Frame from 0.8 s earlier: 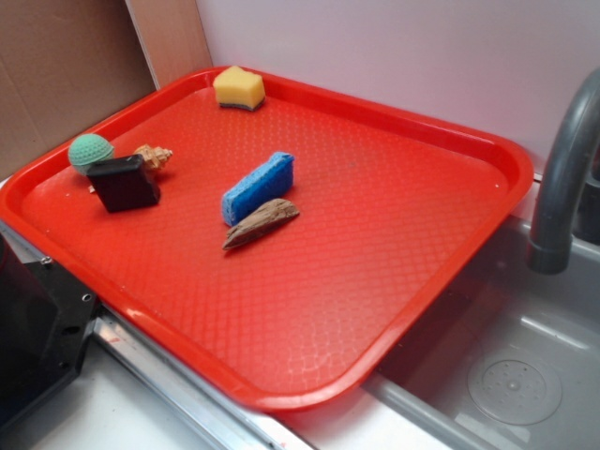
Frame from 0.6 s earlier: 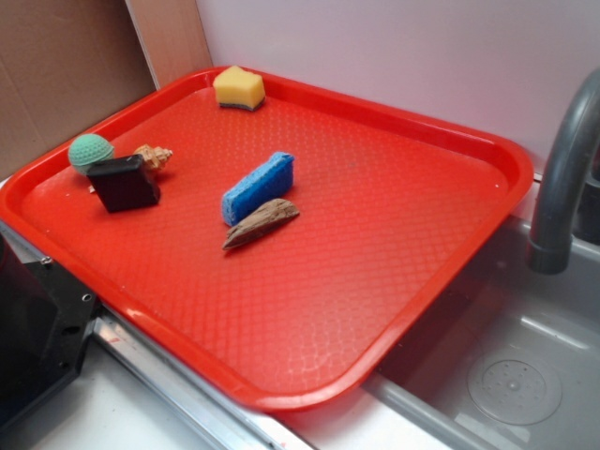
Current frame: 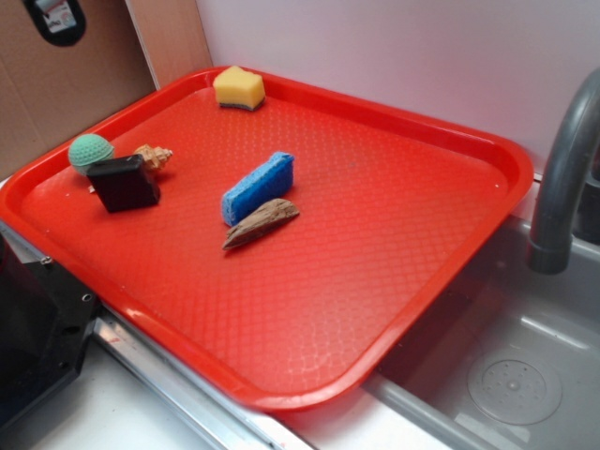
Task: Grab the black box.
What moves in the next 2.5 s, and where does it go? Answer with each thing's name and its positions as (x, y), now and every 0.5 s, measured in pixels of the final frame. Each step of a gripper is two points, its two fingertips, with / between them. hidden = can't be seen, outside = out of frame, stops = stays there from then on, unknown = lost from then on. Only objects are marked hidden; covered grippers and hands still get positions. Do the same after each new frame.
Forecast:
black box: (124, 184) (124, 184) (124, 184) (127, 184) (105, 157) (90, 46)
orange spiral seashell: (137, 165) (139, 165) (149, 165) (160, 164) stops
robot's right gripper: (56, 16)/(80, 41) (109, 95)/(125, 126) (128, 144)/(128, 178) (143, 183)/(144, 209) (120, 158)/(126, 178) (98, 13)/(129, 26)

